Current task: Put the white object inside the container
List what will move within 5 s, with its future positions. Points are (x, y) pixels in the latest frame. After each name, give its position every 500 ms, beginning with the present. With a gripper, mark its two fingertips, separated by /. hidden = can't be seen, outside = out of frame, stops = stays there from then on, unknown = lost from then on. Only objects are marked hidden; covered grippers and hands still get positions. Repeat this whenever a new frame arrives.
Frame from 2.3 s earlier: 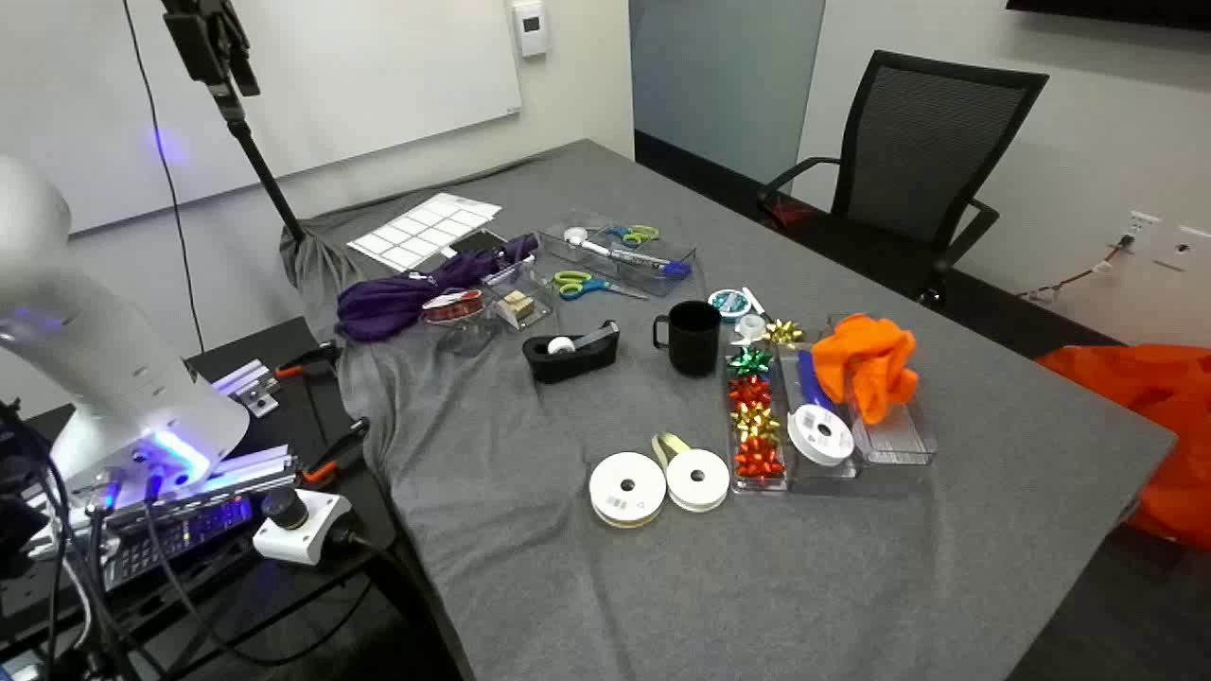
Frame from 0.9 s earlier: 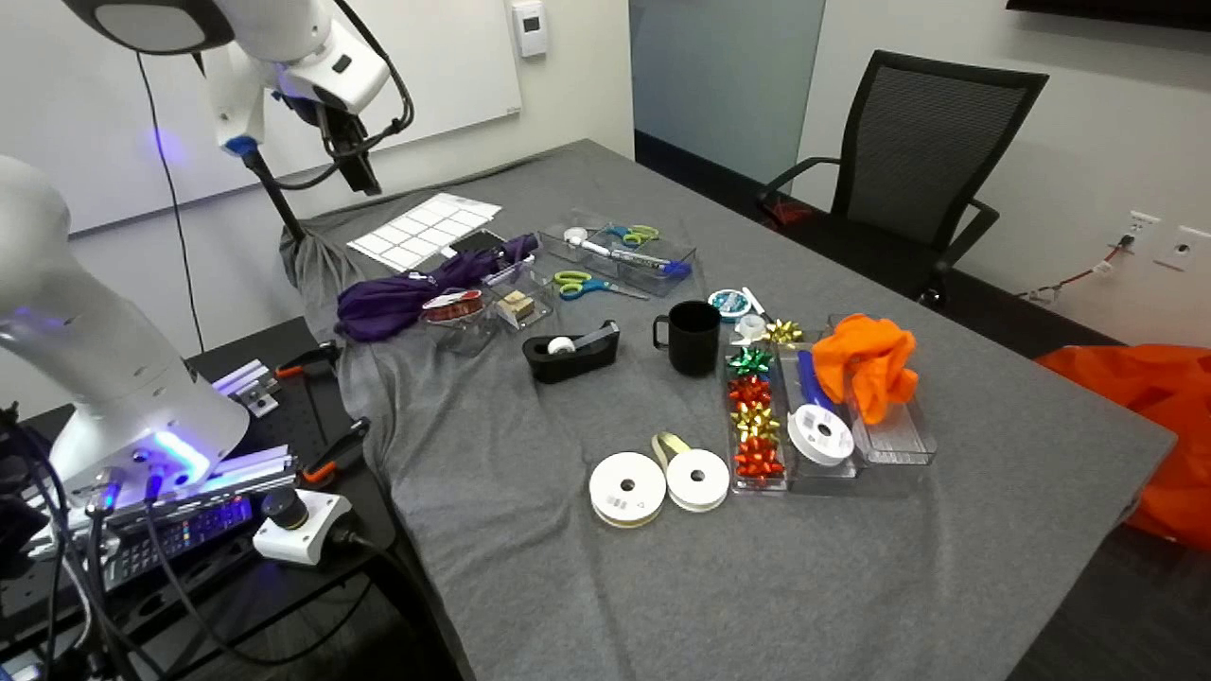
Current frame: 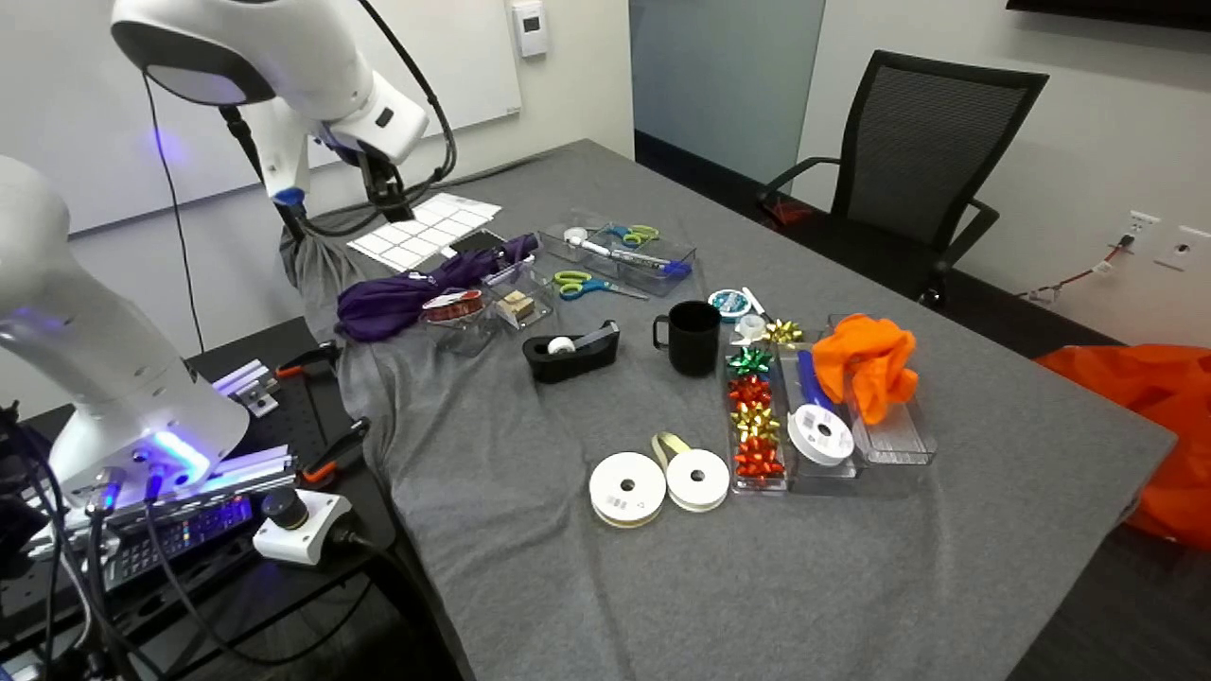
gripper: (408, 217)/(393, 164) (443, 273)/(431, 221) (451, 311)/(434, 264) (462, 330)/(444, 284) stops

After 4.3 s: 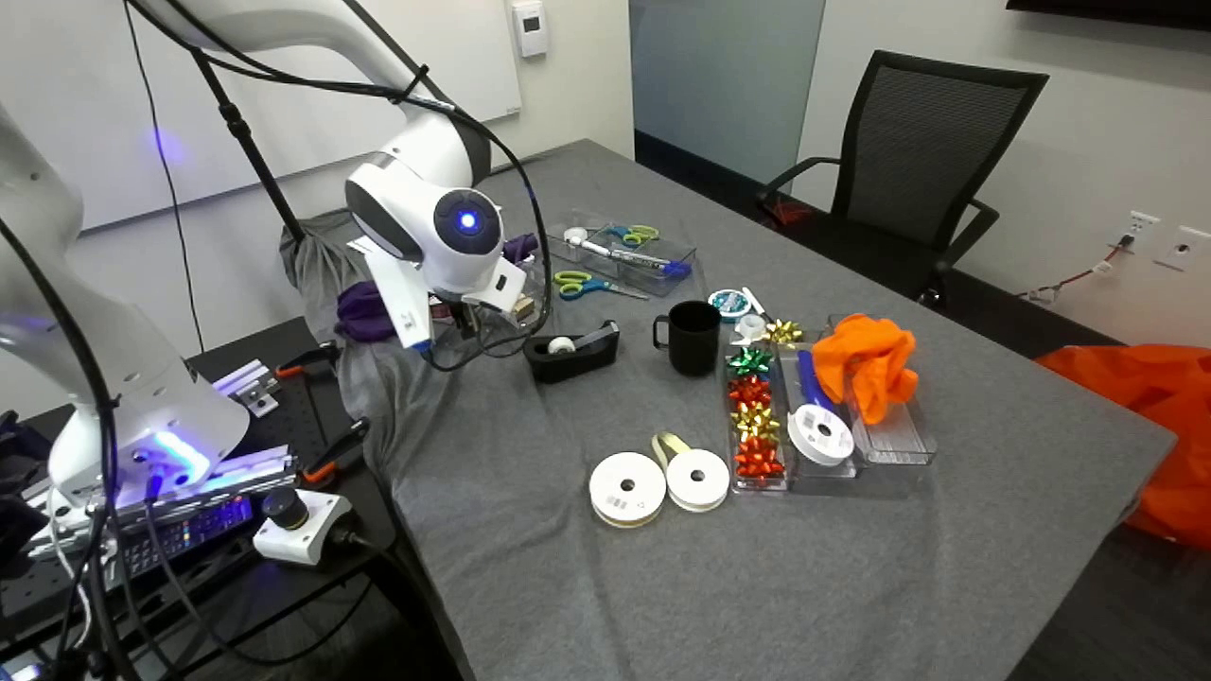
red ribbon spool with white top: (452, 305) (452, 305) (452, 304) (453, 300) (456, 294) (456, 290) hidden hidden hidden (560, 171) (566, 182)
gripper: (461, 328)/(441, 281) (460, 326)/(440, 280) (459, 326)/(438, 279) (458, 321)/(438, 275) (462, 315)/(441, 272) (454, 303)/(444, 283) (448, 288)/(441, 273) (463, 235)/(458, 219) (519, 197)/(515, 180) (556, 186)/(555, 170) (558, 191)/(559, 177)

